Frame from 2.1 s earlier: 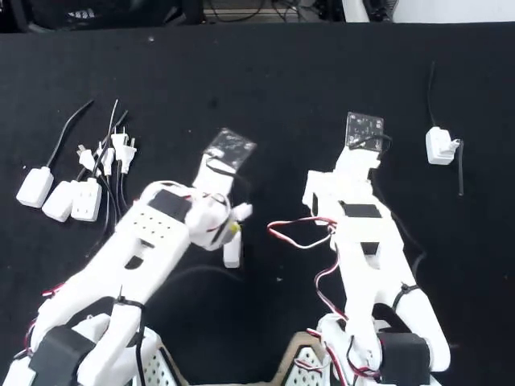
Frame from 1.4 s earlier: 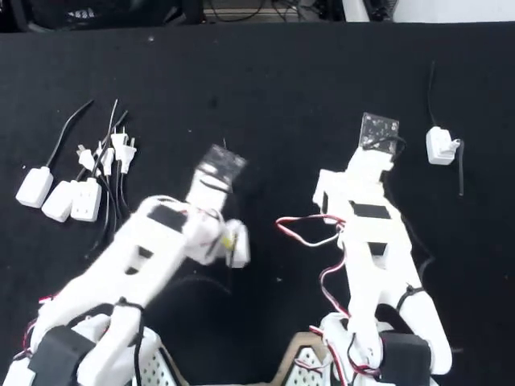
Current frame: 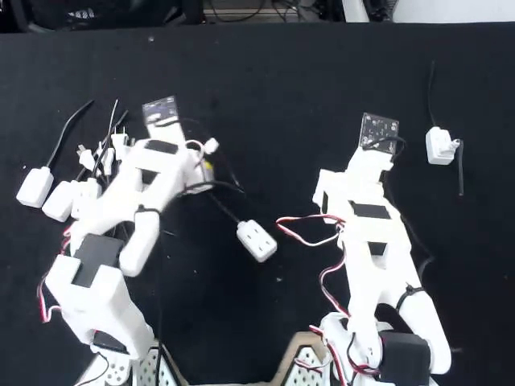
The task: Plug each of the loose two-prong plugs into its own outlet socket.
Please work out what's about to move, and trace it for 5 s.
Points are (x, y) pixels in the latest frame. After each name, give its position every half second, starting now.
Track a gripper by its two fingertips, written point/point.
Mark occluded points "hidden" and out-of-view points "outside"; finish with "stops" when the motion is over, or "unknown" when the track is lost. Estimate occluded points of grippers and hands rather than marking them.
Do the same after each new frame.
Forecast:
white two-prong plug with black cord: (127, 157) hidden hidden (127, 157) (127, 157) hidden hidden hidden hidden (262, 216) (262, 216)
left gripper: (207, 191)/(197, 191) (162, 211)/(150, 210) (144, 186)/(121, 187) (124, 168)/(102, 169) (138, 160)/(117, 161) (131, 158)/(120, 158) (147, 157)/(137, 156) (196, 178)/(186, 175) (262, 205)/(252, 200) (268, 191)/(245, 185) (198, 200)/(173, 197)
right gripper: (335, 197)/(352, 200) (335, 197)/(352, 200) (335, 197)/(352, 200) (335, 197)/(352, 200) (335, 197)/(352, 200) (335, 197)/(352, 200) (335, 197)/(352, 200) (335, 197)/(352, 200) (335, 197)/(352, 200) (335, 197)/(352, 200) (285, 214)/(304, 214)

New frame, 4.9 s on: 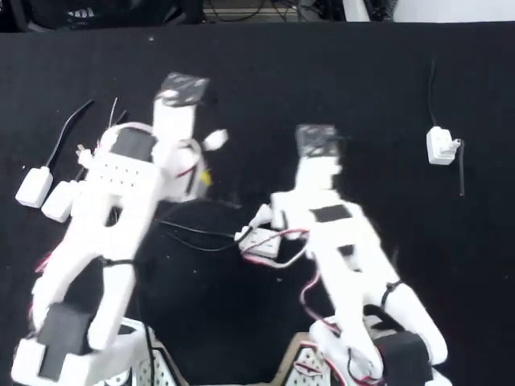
white two-prong plug with black cord: (262, 216) hidden hidden hidden hidden (254, 181) (304, 152) (332, 190) (335, 204) (333, 206) (332, 208)
left gripper: (205, 198)/(179, 194) (171, 211)/(146, 211) (171, 212)/(147, 214) stops
right gripper: (293, 211)/(311, 211) (253, 223)/(274, 223) (242, 213)/(264, 213) (251, 213)/(272, 216) (255, 215)/(269, 217) (253, 194)/(266, 194) (299, 159)/(314, 156) (330, 196)/(339, 188) (334, 209)/(341, 200) (333, 211)/(340, 202) (332, 213)/(340, 203)

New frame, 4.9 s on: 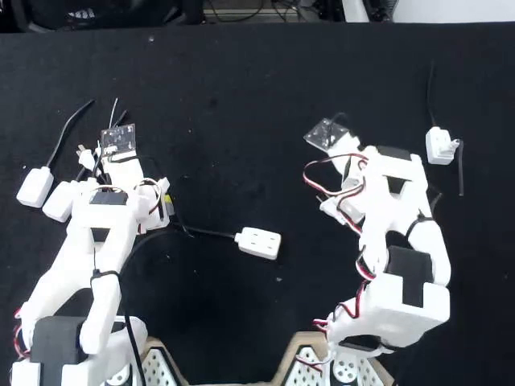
white two-prong plug with black cord: (332, 208) hidden hidden hidden hidden hidden (299, 206) (299, 206) (299, 206) (300, 208) (302, 214)
right gripper: (332, 213)/(340, 203) (331, 211)/(340, 200) (331, 210)/(341, 196) (331, 208)/(342, 193) (330, 209)/(341, 192) (329, 209)/(340, 192) (326, 209)/(336, 192) (313, 211)/(324, 194) (301, 213)/(312, 196) (296, 215)/(306, 200) (300, 219)/(307, 207)

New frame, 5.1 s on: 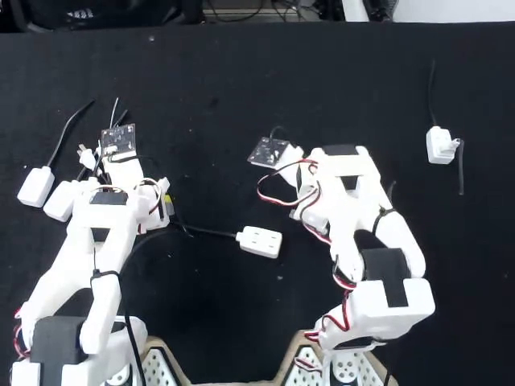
left gripper: (171, 216)/(147, 218) (171, 216)/(147, 218) (171, 216)/(147, 218) (171, 213)/(146, 216) (173, 190)/(141, 199) (187, 195)/(155, 199) (190, 194)/(155, 197) (191, 194)/(155, 197) (192, 195)/(158, 198) (196, 196)/(162, 197) (201, 199)/(167, 198)
right gripper: (301, 220)/(307, 208) (302, 221)/(308, 211) (306, 228)/(311, 218) (249, 246)/(257, 236) (224, 255)/(233, 244) (216, 258)/(225, 248) (223, 262)/(232, 252) (224, 261)/(233, 250) (227, 258)/(236, 248) (227, 259)/(236, 248) (226, 262)/(235, 252)

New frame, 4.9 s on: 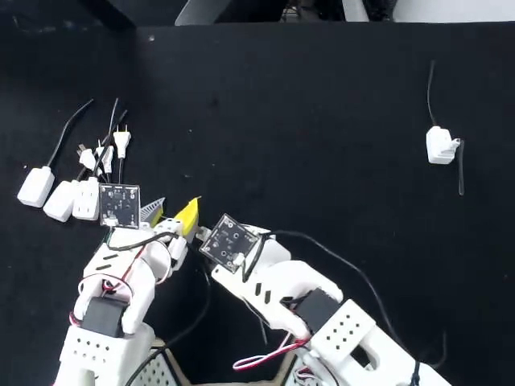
white outlet socket with black cord: hidden hidden hidden hidden hidden (253, 240) (255, 235) (257, 228) (258, 224) stops
left gripper: (200, 197)/(165, 198) (208, 205)/(173, 200) (207, 205)/(172, 199) (206, 206)/(171, 201) (201, 206)/(167, 201) (196, 205)/(161, 202) (195, 205)/(160, 202) (195, 205)/(160, 202) (195, 207)/(161, 204) stops
right gripper: (225, 262)/(234, 252) (227, 262)/(236, 252) (228, 262)/(237, 252) (228, 260)/(237, 249) (239, 259)/(247, 249) (252, 259)/(260, 249) (262, 249)/(270, 238) (273, 230)/(281, 220) (279, 220)/(287, 210) (277, 225)/(285, 215) (279, 219)/(287, 210)

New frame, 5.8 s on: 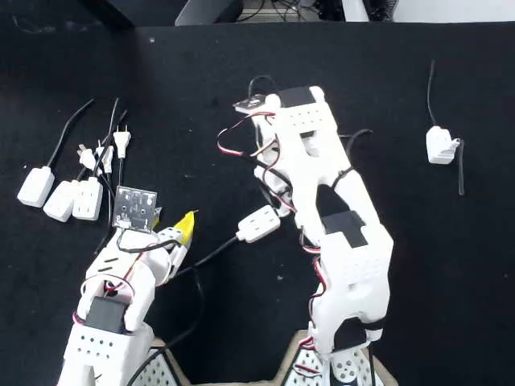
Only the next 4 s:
white two-prong plug with black cord: (283, 207) (278, 210) (273, 213) (270, 206) (273, 203) (276, 208) stops
right gripper: (281, 211)/(289, 202) (275, 213)/(283, 204) (270, 215)/(278, 207) (267, 209)/(275, 200) (270, 206)/(278, 197) (273, 211)/(281, 202) stops

